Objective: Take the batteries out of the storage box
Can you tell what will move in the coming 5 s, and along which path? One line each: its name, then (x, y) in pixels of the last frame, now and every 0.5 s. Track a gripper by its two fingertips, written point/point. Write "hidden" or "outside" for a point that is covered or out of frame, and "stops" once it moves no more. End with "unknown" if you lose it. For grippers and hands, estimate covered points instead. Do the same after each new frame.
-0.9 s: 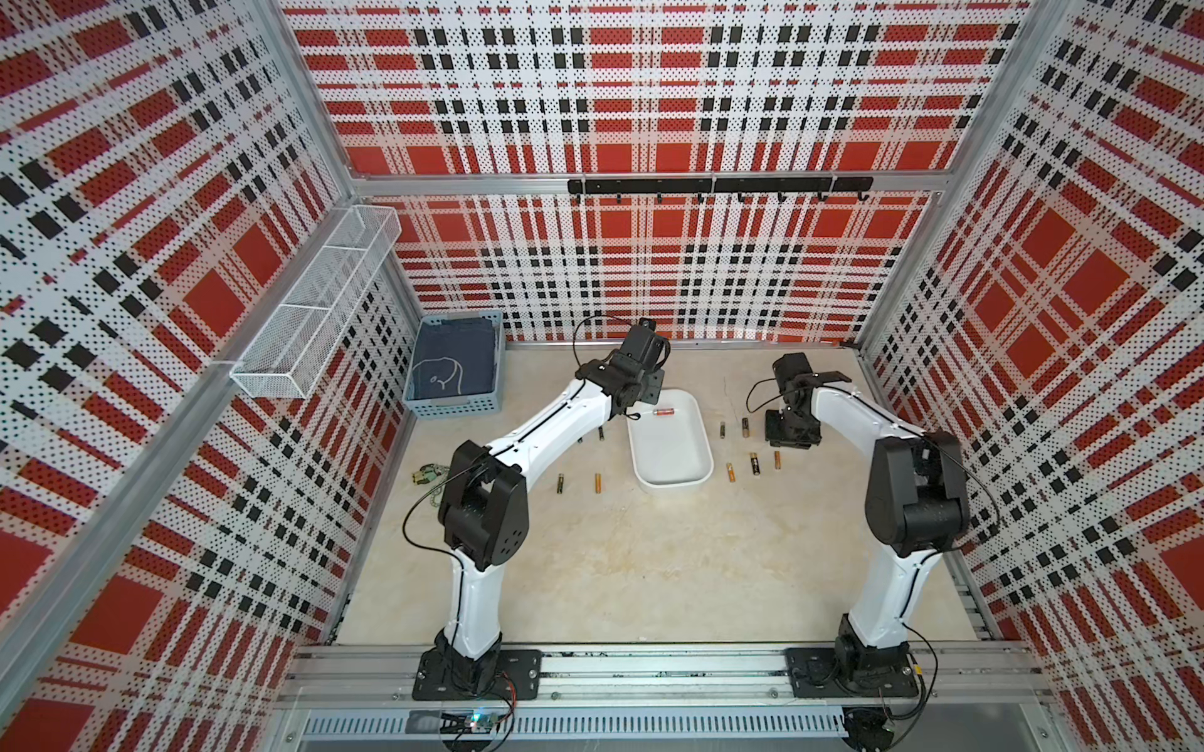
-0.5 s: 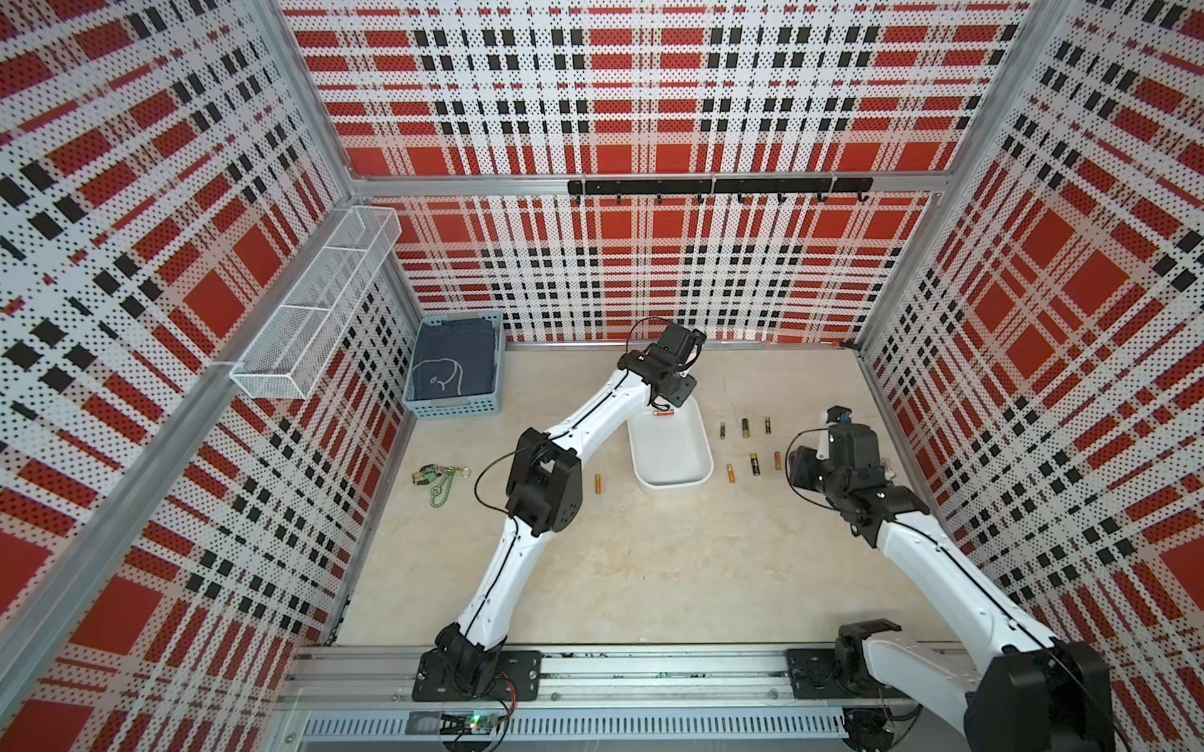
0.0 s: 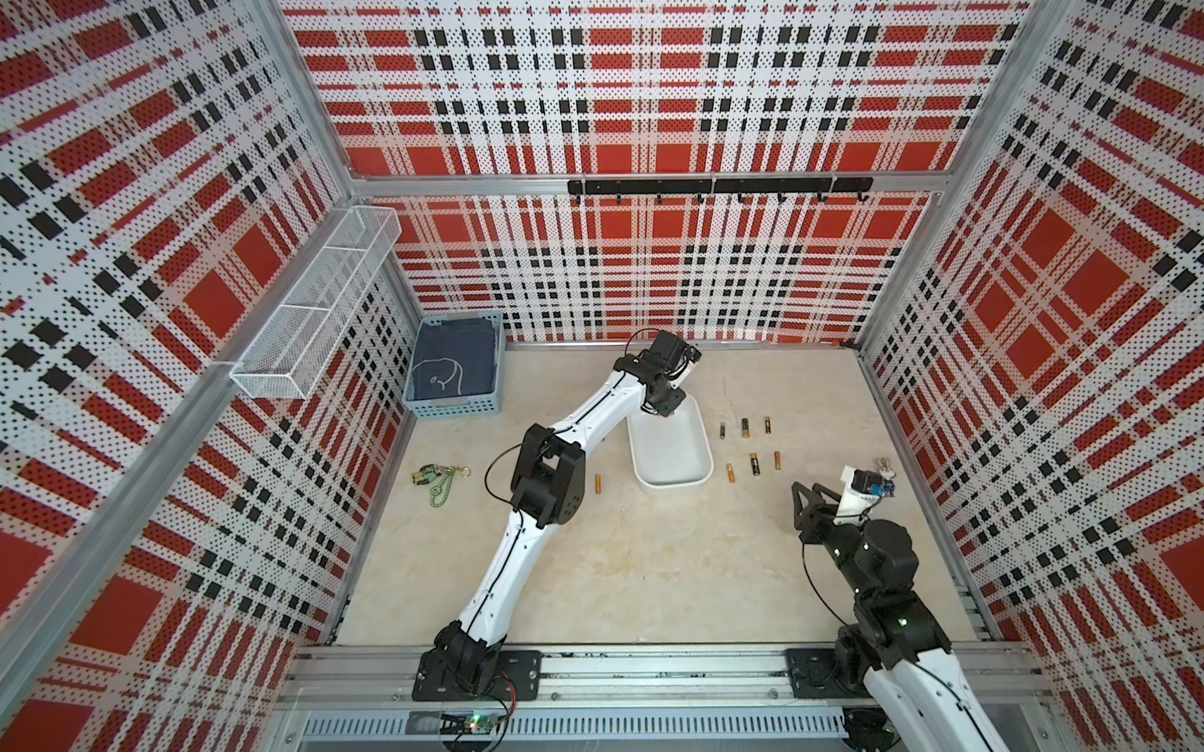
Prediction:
robot's left gripper: (662, 391)/(675, 403) (663, 401)/(675, 414) (663, 409)/(672, 419) stops

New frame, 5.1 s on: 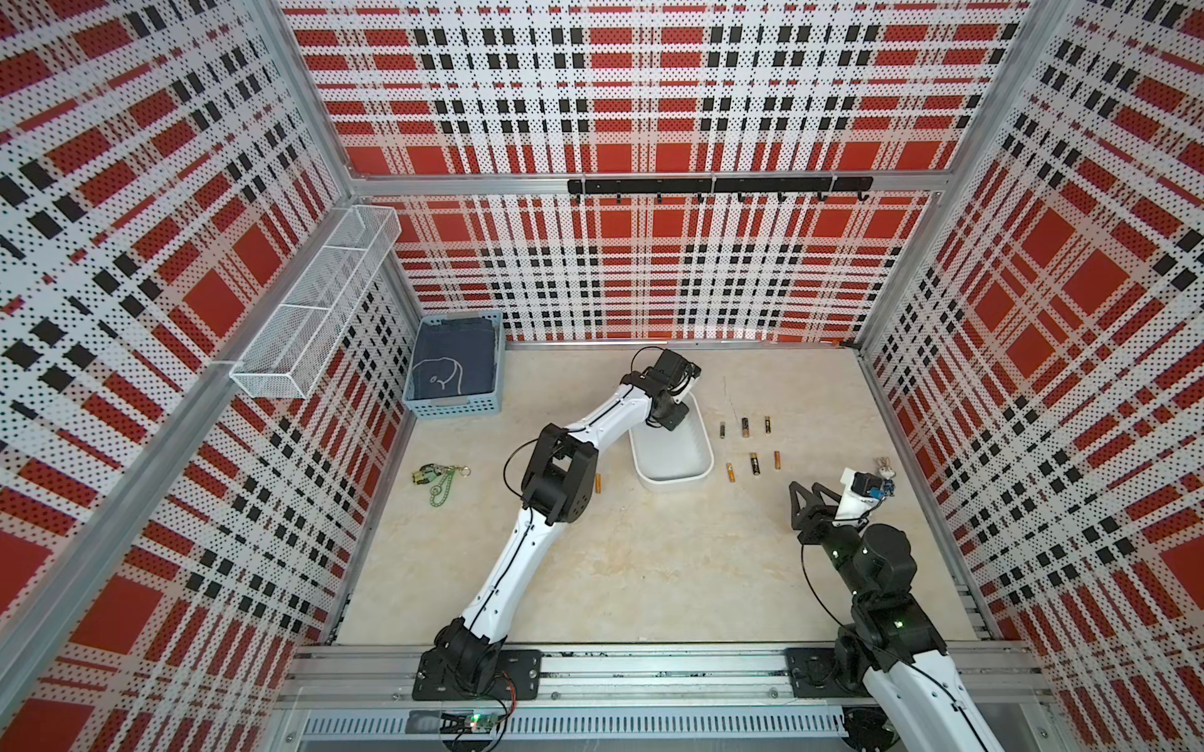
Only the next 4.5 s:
robot's left gripper: (670, 412)/(674, 416) (671, 400)/(677, 403) (617, 418)/(624, 419) (577, 476)/(583, 475) (579, 482)/(585, 481) (574, 481)/(592, 479) (572, 435)/(601, 432) (492, 456)/(534, 446) (434, 474)/(475, 455) (454, 439)/(502, 427)
robot's right gripper: (790, 486)/(811, 487) (797, 463)/(820, 466) (767, 436)/(791, 437) (720, 430)/(743, 425) (726, 426)/(751, 422) (731, 427)/(757, 423) (741, 419)/(770, 415) (801, 425)/(840, 431) (798, 443)/(838, 447) (793, 435)/(840, 440)

